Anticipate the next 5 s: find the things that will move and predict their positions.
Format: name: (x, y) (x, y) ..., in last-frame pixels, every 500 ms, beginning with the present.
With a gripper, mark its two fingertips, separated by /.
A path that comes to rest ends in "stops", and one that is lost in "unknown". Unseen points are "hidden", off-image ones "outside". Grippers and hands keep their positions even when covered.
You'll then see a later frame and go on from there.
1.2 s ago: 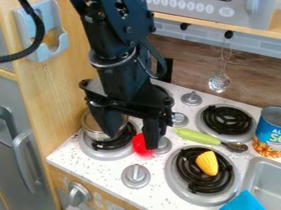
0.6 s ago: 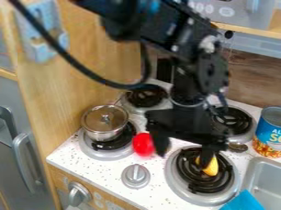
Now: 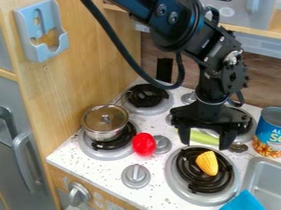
yellow toy corn: (208, 163) (208, 163) (208, 163) (208, 163) (208, 163) (209, 163) (209, 161) (197, 145) (186, 129) (175, 114) (164, 115)
black robot gripper: (186, 144)/(223, 149) (185, 150)/(219, 151) (187, 156)/(218, 154) (189, 161)/(218, 157) (191, 164)/(222, 160) (195, 165)/(222, 162) (195, 164)/(220, 160) (185, 148)/(208, 144) (174, 132)/(196, 128) (164, 116)/(185, 113) (154, 117)/(173, 115)

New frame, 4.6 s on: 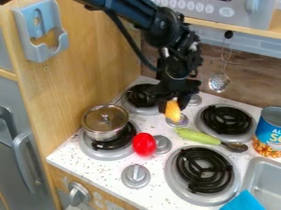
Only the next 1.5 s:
yellow toy corn: (173, 110) (164, 116) (164, 119) (165, 121)
black robot gripper: (162, 113)/(182, 110) (154, 118)/(173, 116) (153, 122)/(175, 119) (153, 126)/(176, 123)

